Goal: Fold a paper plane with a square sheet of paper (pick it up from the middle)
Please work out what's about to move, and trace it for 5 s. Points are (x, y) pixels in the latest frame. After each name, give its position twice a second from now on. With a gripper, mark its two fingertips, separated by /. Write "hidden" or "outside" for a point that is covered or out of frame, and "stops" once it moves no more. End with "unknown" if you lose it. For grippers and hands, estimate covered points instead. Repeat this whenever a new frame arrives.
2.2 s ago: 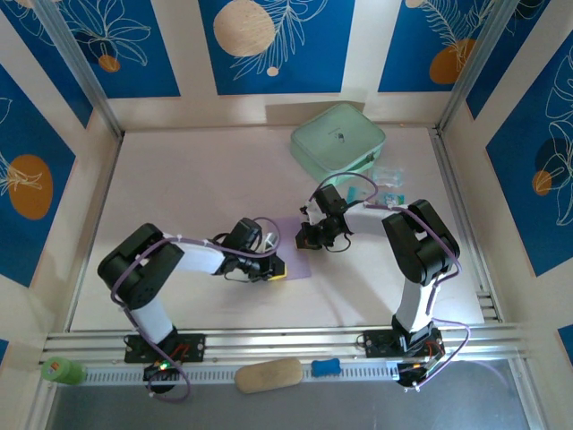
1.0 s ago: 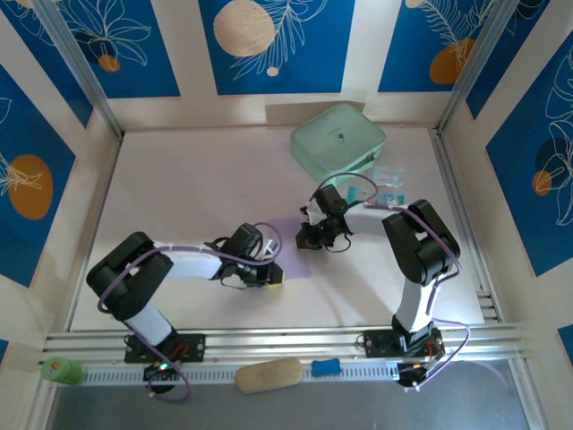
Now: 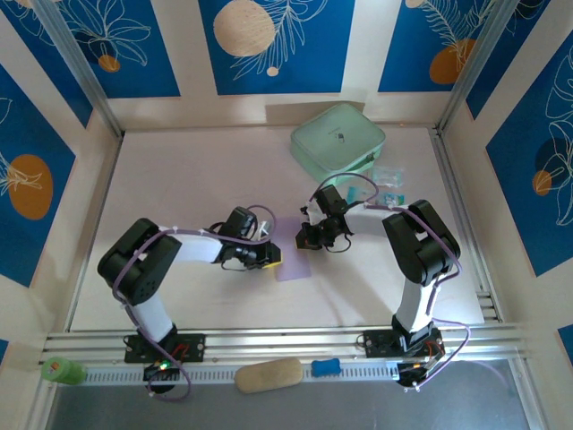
robot's left gripper: (279, 263)/(282, 261) (281, 246)/(284, 244) (279, 246)/(283, 244) (287, 224)/(291, 222) (284, 227)/(288, 225) stops
robot's right gripper: (300, 247)/(300, 247) (300, 247)/(300, 247) (303, 241)/(308, 242) (306, 262)/(315, 266) (305, 272)/(315, 277) (301, 273)/(309, 278) (296, 267)/(304, 272) (297, 268)/(306, 272) (298, 269)/(307, 274) stops

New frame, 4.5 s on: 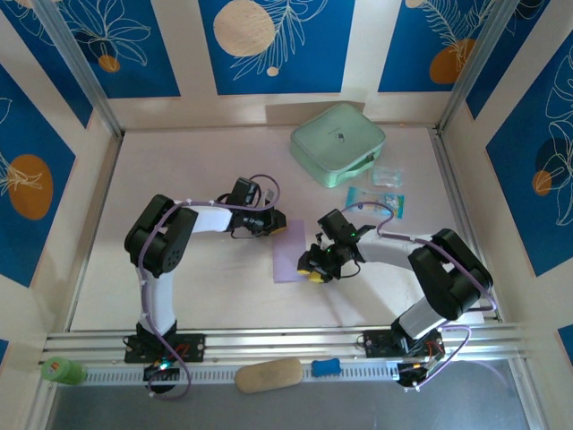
robot's right gripper: (301, 272)/(310, 277) (300, 272)/(310, 277) (296, 267)/(306, 272) (302, 272)/(311, 277) (301, 273)/(311, 278) (297, 271)/(306, 276) (296, 268)/(305, 272) (297, 268)/(307, 273) (296, 266)/(305, 270) (292, 255)/(301, 260) (293, 247)/(302, 252)

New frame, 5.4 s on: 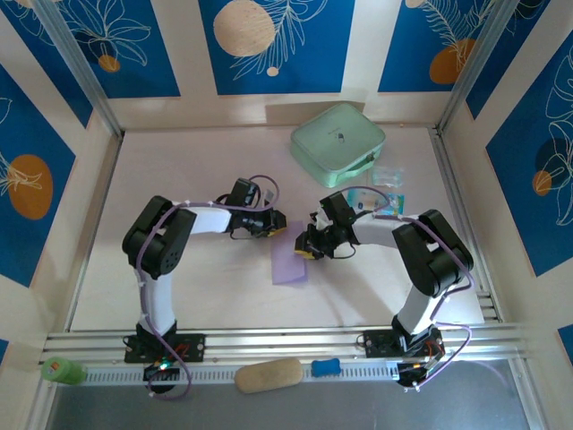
purple folded paper: (288, 253) (293, 250) (297, 247) (300, 246) (299, 246) (299, 246) (301, 246) (304, 247) stops
robot's left gripper: (283, 229)/(287, 227) (282, 218)/(288, 216) (285, 239)/(293, 243) (302, 263)/(311, 278) (306, 255)/(315, 269) (307, 260)/(310, 265) (308, 263)/(308, 263) (315, 255)/(315, 255) (316, 251)/(316, 251) (316, 253)/(316, 253) (311, 259)/(313, 260)
robot's right gripper: (296, 251)/(299, 253) (304, 249)/(304, 249) (307, 245)/(308, 246) (308, 245)/(308, 245) (308, 245)/(308, 246) (308, 245)/(309, 246) (310, 238)/(315, 242) (327, 241)/(333, 246) (323, 259)/(323, 260) (320, 263)/(320, 263) (322, 264)/(322, 264)

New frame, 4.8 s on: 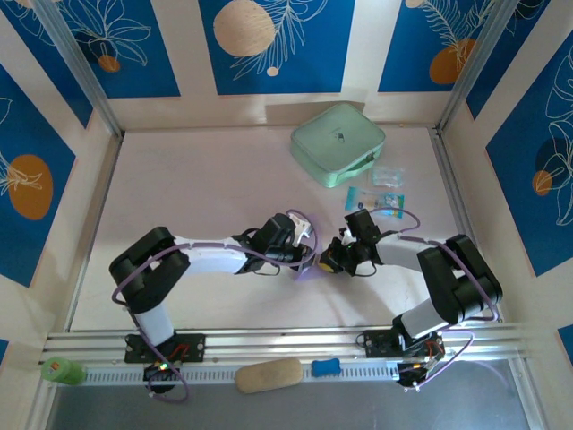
robot's left gripper: (313, 257)/(314, 257) (309, 262)/(312, 263) (309, 261)/(311, 262) (308, 262)/(310, 263) (308, 262)/(309, 263) (308, 262)/(310, 263) (308, 262)/(310, 263) (305, 265)/(307, 267) (308, 260)/(310, 262) (305, 260)/(309, 264) (306, 260)/(315, 268)
robot's right gripper: (321, 264)/(321, 264) (322, 264)/(322, 264) (321, 259)/(321, 260) (316, 258)/(318, 260) (313, 253)/(318, 257) (313, 251)/(320, 259) (314, 254)/(318, 257) stops

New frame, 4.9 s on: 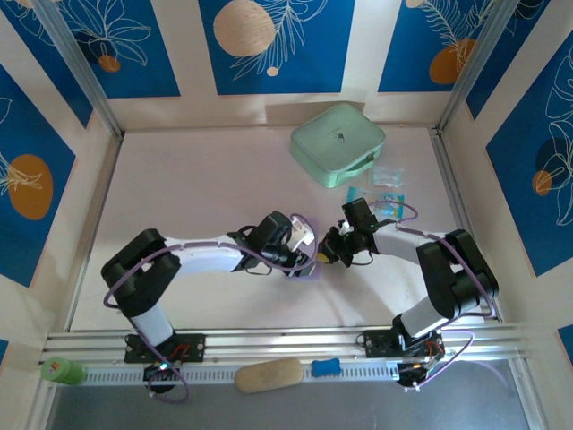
robot's left gripper: (305, 260)/(313, 267) (304, 263)/(313, 276) (306, 262)/(314, 274) (310, 268)/(310, 268) (311, 262)/(311, 262) (320, 258)/(320, 258) (320, 258)/(320, 258) (313, 256)/(313, 256) (303, 256)/(303, 256) stops
robot's right gripper: (317, 255)/(317, 255) (317, 255)/(317, 255) (317, 254)/(318, 254) (317, 254)/(318, 254) (325, 245)/(330, 250) (332, 256)/(332, 256) (325, 262)/(325, 262) stops

